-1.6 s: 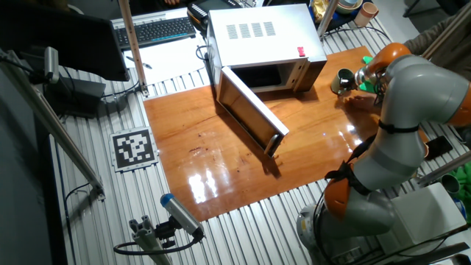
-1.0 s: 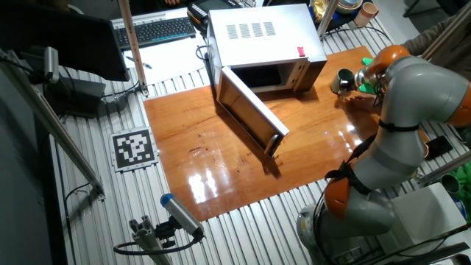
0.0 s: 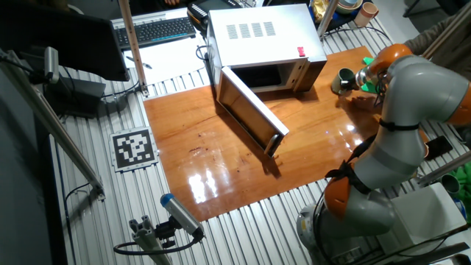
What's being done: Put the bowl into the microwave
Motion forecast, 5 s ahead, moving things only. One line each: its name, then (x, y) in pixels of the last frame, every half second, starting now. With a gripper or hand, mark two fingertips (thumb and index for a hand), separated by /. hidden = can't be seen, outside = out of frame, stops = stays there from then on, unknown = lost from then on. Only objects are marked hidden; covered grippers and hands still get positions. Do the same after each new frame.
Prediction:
dark green cup: (343, 81) (345, 80) (346, 79) (347, 78) (345, 80) (344, 83) (342, 84) (342, 84) (342, 85) (340, 86) (334, 88)
gripper: (340, 89)/(343, 89) (344, 86)/(347, 87) (345, 86)/(348, 87) (345, 85)/(348, 86) (342, 87)/(346, 88) (341, 90)/(345, 91) (341, 90)/(344, 91) (341, 90)/(344, 91) (341, 90)/(345, 91) (335, 92)/(339, 93) (327, 95)/(330, 96)

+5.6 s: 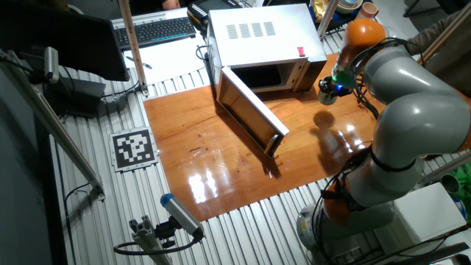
dark green cup: (327, 91) (326, 90) (324, 88) (322, 87) (312, 90) (301, 92) (291, 93) (288, 90) stops
human hand on the right: outside outside outside outside (390, 59)/(384, 54) (387, 61)/(380, 56) (381, 64)/(374, 59) stops
gripper: (325, 96)/(329, 97) (325, 96)/(328, 97) (325, 97)/(328, 97) (321, 93)/(324, 94) (310, 95)/(313, 96) (297, 99)/(300, 100) (287, 98)/(290, 99) (287, 95)/(290, 96) stops

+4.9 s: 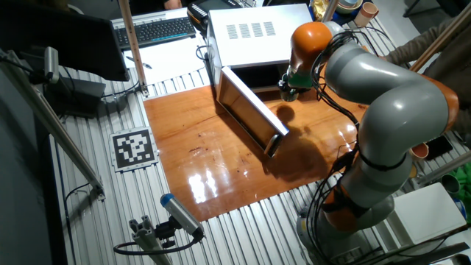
dark green cup: (288, 88) (285, 88) (278, 87) (274, 84) (273, 82) (271, 80) (270, 78) (268, 77) stops
gripper: (287, 94)/(291, 94) (283, 94)/(286, 95) (277, 92)/(280, 93) (273, 90)/(276, 91) (272, 88)/(275, 89) (271, 86)/(274, 87) (270, 84)/(273, 85) stops

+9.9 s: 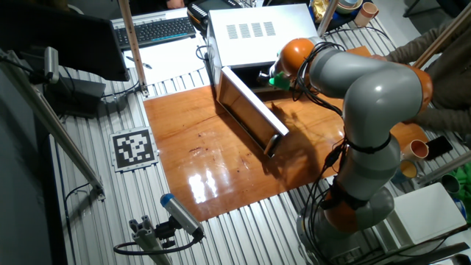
gripper: (260, 81)/(274, 86) (261, 81)/(275, 87) (264, 82)/(278, 87) (265, 82)/(279, 87) (266, 83)/(280, 87) (266, 83)/(281, 87) (268, 84)/(280, 87) (270, 87)/(279, 88) (271, 92)/(277, 93) stops

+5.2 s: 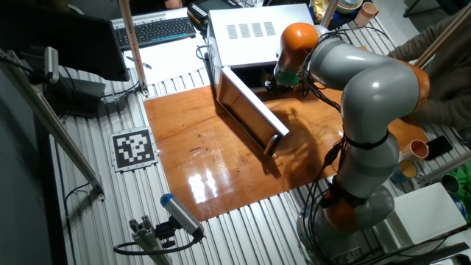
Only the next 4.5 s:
gripper: (271, 94)/(275, 94) (273, 93)/(273, 93) (274, 92)/(274, 92) (275, 89)/(275, 89) (274, 87)/(274, 87) (274, 86)/(274, 86) (273, 85)/(273, 85) stops

